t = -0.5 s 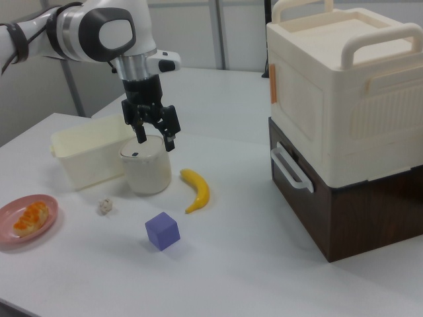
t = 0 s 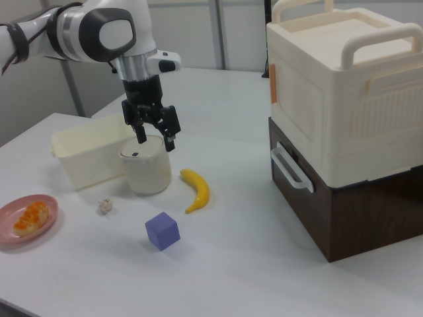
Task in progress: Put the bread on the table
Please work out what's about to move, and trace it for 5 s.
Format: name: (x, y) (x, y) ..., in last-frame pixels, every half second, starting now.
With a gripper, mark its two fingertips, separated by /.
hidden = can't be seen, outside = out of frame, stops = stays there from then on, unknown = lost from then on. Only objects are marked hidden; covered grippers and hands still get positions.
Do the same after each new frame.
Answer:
bread roll with orange topping: (31, 219) (31, 219) (31, 219) (31, 219) (31, 219) (31, 219) (31, 219) (31, 219) (31, 219) (31, 218) (49, 210)
gripper: (171, 150)/(145, 143) (171, 150)/(145, 143) (171, 151)/(145, 144) (173, 152)/(147, 145) (170, 157)/(145, 149) (159, 160)/(133, 154) (127, 159)/(101, 155) (64, 175)/(37, 176) (34, 205)/(8, 207) (36, 216)/(16, 217) (44, 207)/(35, 207)

